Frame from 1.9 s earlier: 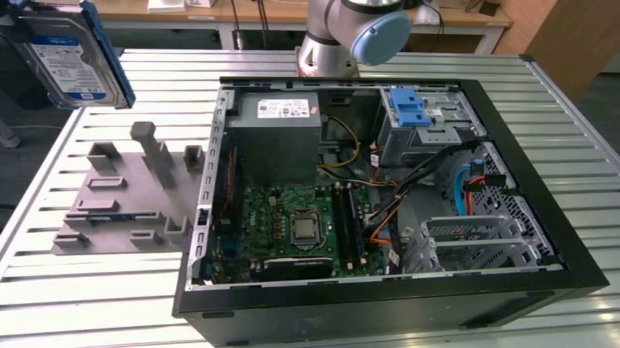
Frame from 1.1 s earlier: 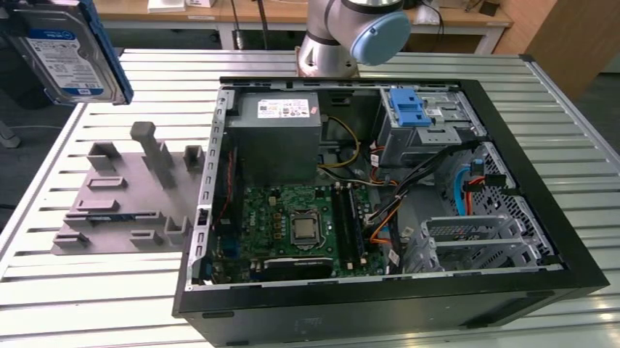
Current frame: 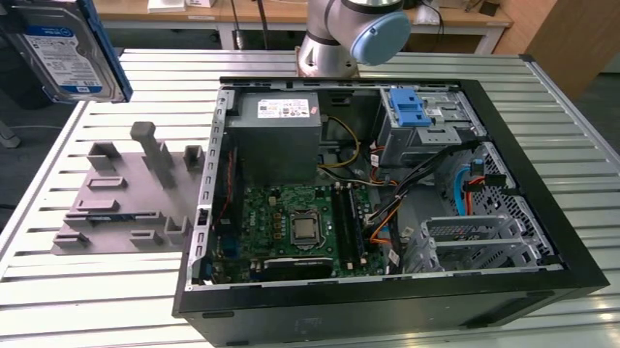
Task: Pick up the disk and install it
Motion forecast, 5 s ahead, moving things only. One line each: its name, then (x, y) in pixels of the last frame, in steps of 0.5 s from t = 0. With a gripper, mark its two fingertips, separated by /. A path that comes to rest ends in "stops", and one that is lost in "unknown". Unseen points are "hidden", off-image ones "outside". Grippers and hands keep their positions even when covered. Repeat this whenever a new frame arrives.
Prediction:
gripper: (35, 22)/(24, 34) (34, 21)/(23, 32) (33, 19)/(22, 31) (32, 18)/(21, 29) (32, 17)/(20, 28) (31, 15)/(19, 27) (30, 14)/(18, 25) (29, 13)/(18, 24) (29, 12)/(17, 23) stops

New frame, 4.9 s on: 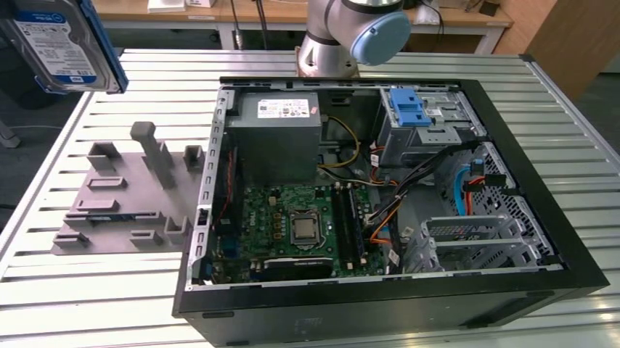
gripper: (26, 8)/(14, 20) (26, 7)/(14, 18) (25, 6)/(13, 17) (24, 4)/(12, 15) (24, 4)/(12, 15) (22, 2)/(10, 13) outside/(5, 6) outside/(3, 5) outside/(1, 6) stops

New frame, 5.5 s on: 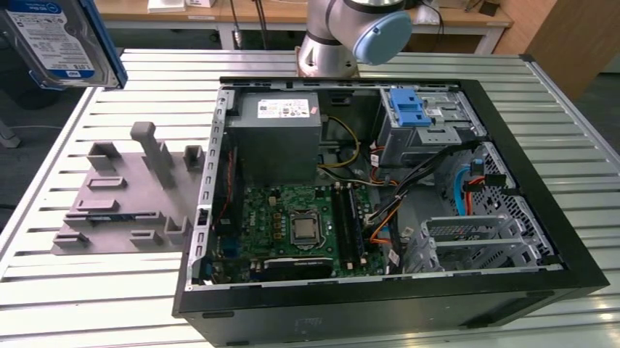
gripper: outside/(7, 10) outside/(11, 10) outside/(12, 10) outside/(11, 9) outside/(9, 6) outside/(7, 3) outside outside outside outside outside/(20, 0)

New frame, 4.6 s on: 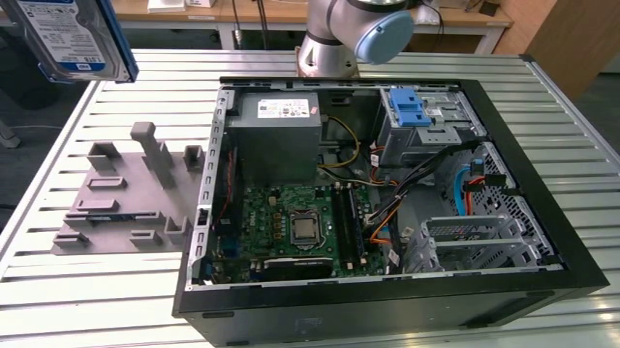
gripper: outside outside/(21, 0) outside/(23, 1) outside/(24, 1) outside/(25, 1) outside/(26, 1) stops

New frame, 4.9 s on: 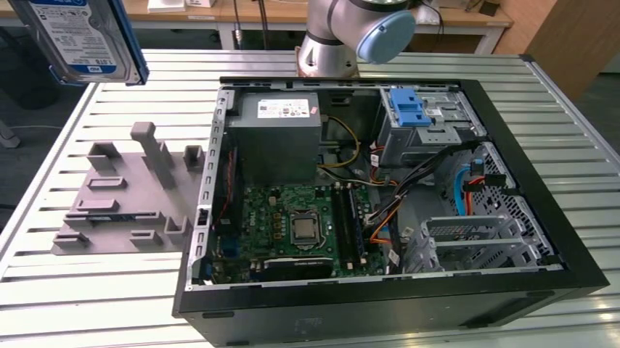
hard disk in blue caddy: (83, 32) (84, 33) (85, 34) (87, 36) (89, 37) (90, 38) (91, 38) (92, 38) (95, 38) (97, 38) (100, 39)
gripper: outside/(31, 2) outside/(32, 2) outside/(33, 3) outside/(31, 7) outside/(35, 8) outside/(39, 8) outside/(39, 8) outside/(39, 8) outside/(42, 9) outside/(47, 9) outside/(51, 9)

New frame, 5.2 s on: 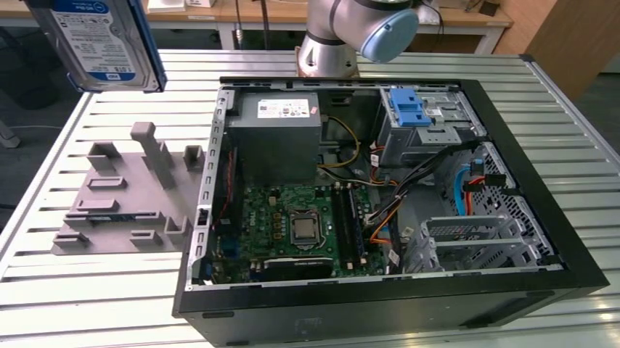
hard disk in blue caddy: (101, 39) (103, 39) (104, 39) (106, 39) (106, 40) (107, 41) (108, 43) (108, 44) (113, 46) (119, 48) (125, 50)
gripper: outside/(52, 9) outside/(53, 9) outside/(55, 9) outside/(57, 9) outside/(58, 9) outside/(59, 9) outside/(61, 10) (70, 2)/(59, 15) (71, 6)/(60, 19) (82, 8)/(71, 21) (89, 10)/(79, 23)

